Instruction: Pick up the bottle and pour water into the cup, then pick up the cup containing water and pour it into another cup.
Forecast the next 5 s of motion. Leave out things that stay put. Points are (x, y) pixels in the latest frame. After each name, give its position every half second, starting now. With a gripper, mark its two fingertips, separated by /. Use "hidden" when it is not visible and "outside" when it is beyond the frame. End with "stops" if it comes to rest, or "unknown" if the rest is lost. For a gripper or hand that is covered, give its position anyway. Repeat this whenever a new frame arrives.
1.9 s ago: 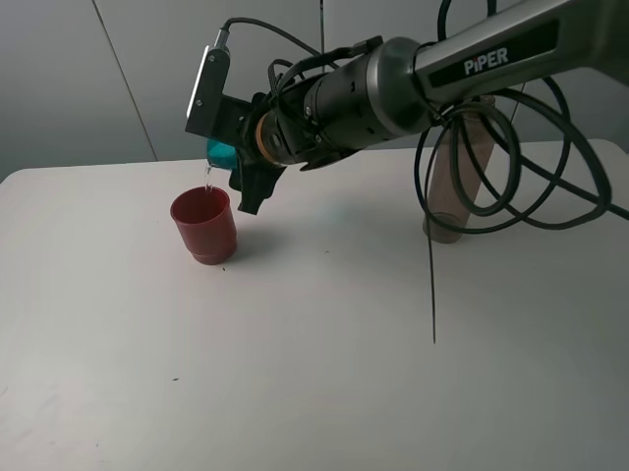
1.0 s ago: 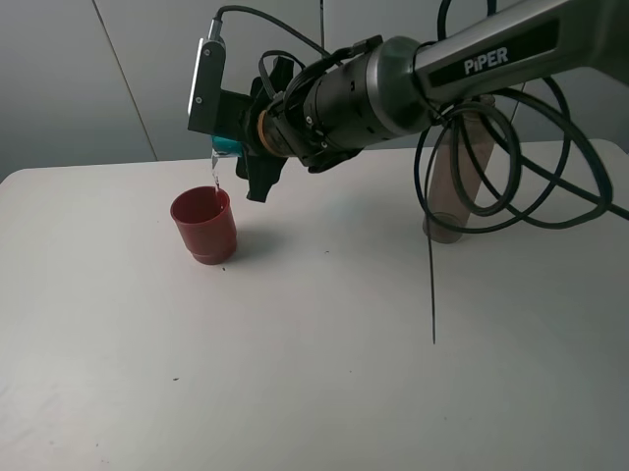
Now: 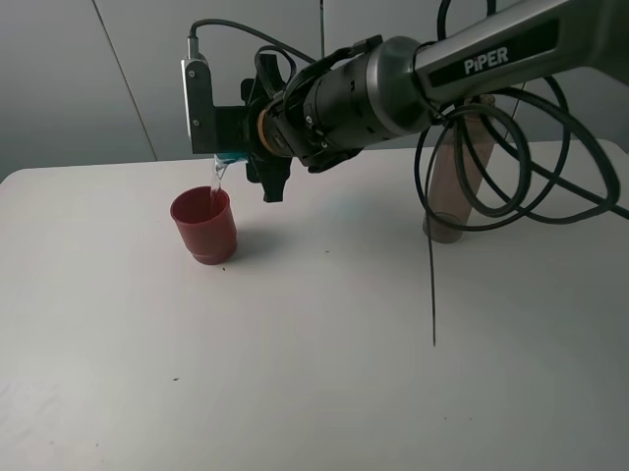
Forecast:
teal translucent cup: (245, 133) (242, 130) (230, 124) (222, 129) (220, 130) (217, 132) (217, 132) (210, 133) (216, 130) (254, 124) (286, 190)
black robot gripper: (249, 171)/(245, 98) (248, 168)/(241, 91) (236, 164)/(226, 85) (233, 166)/(216, 90) (236, 166)/(211, 92) (239, 164)/(206, 93) (242, 161)/(203, 93) (236, 165)/(196, 96) (227, 161)/(208, 94) (239, 146)/(270, 104) (273, 213)/(308, 176)

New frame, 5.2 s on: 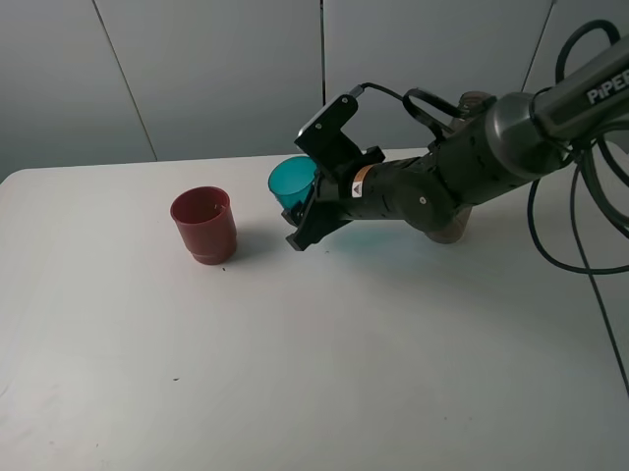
teal translucent cup: (302, 192) (318, 202) (332, 210) stops
black robot gripper: (285, 215)/(325, 181) (298, 219)/(342, 193) (307, 223)/(356, 203) (302, 215)/(359, 196) (322, 183)/(384, 164) (424, 163)/(501, 161) outside outside outside outside outside

